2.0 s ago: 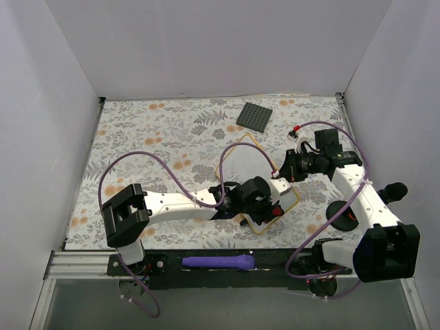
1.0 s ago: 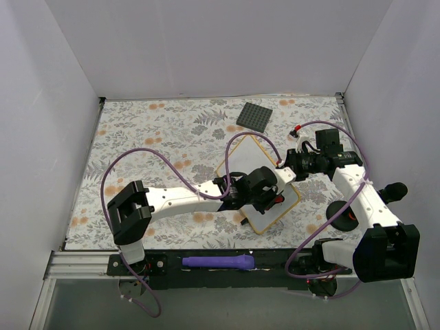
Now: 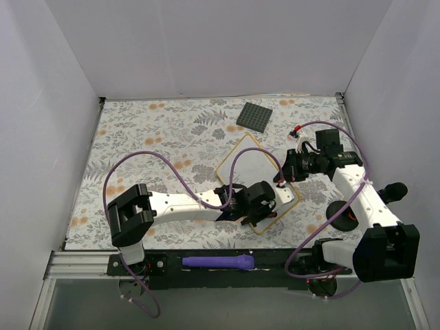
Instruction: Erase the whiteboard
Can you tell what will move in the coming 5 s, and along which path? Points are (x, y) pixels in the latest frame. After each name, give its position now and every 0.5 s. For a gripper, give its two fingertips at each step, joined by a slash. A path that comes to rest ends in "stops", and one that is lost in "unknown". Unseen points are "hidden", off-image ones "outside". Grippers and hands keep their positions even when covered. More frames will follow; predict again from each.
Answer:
red and black eraser: (269, 215) (233, 177) (248, 192) (246, 181) (236, 167) (259, 211) (253, 156) (261, 168) (241, 162) (253, 185) (264, 209)
robot's left gripper: (262, 213)/(264, 215) (229, 177)/(230, 179) (237, 184)/(238, 186) (246, 188)/(247, 189) (232, 167)/(234, 168) (255, 216)/(256, 218) (247, 150)/(249, 151) (262, 174)/(264, 176) (222, 172)/(223, 173) (254, 188)/(255, 190) (267, 213)/(268, 216)

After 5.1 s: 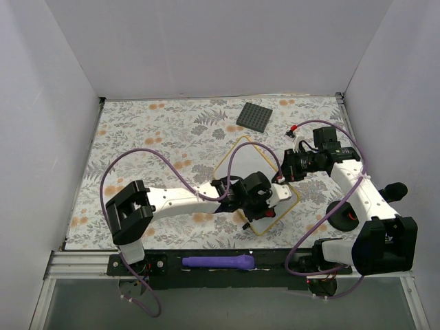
red and black eraser: (267, 214) (240, 173) (254, 165) (260, 173) (248, 184) (244, 207) (241, 194) (239, 188) (239, 187) (256, 204) (255, 179)
robot's left gripper: (261, 211)/(261, 213) (225, 168)/(226, 169) (257, 165)/(258, 167) (246, 154)/(248, 155) (244, 208)/(245, 210) (239, 207)/(241, 209) (235, 191)/(236, 193) (242, 204)/(243, 206) (235, 185)/(237, 187) (256, 205)/(258, 207) (251, 177)/(252, 179)
robot's right gripper: (273, 180)/(273, 180) (273, 180)/(273, 180) (274, 180)/(274, 180) (274, 180)/(274, 180) (273, 180)/(273, 180) (273, 179)/(273, 179) (273, 179)/(273, 179) (274, 179)/(274, 179) (273, 179)/(273, 179) (273, 180)/(273, 180) (270, 166)/(281, 161)

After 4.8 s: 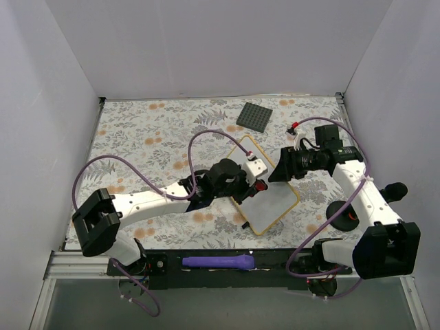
red and black eraser: (258, 188) (252, 169) (256, 161) (256, 158) (250, 162) (243, 164) (208, 153) (194, 162) (189, 170) (190, 166) (190, 186)
robot's left gripper: (255, 189)/(256, 191) (249, 171)/(251, 173) (257, 162)/(258, 164) (257, 160)/(259, 163) (235, 151)/(244, 165) (241, 165)/(247, 176) (218, 157)/(219, 157) (187, 182)/(190, 182) (174, 173)/(189, 173) (182, 168)/(195, 171) (182, 172)/(193, 175)
robot's right gripper: (269, 178)/(277, 176) (271, 154)/(282, 146) (260, 156)/(270, 149) (260, 157)/(260, 156) (256, 158)/(256, 158) (246, 162)/(246, 162) (239, 156)/(244, 149) (244, 149)/(251, 142) (252, 146)/(260, 140) (230, 145)/(233, 142) (196, 153)/(198, 151)

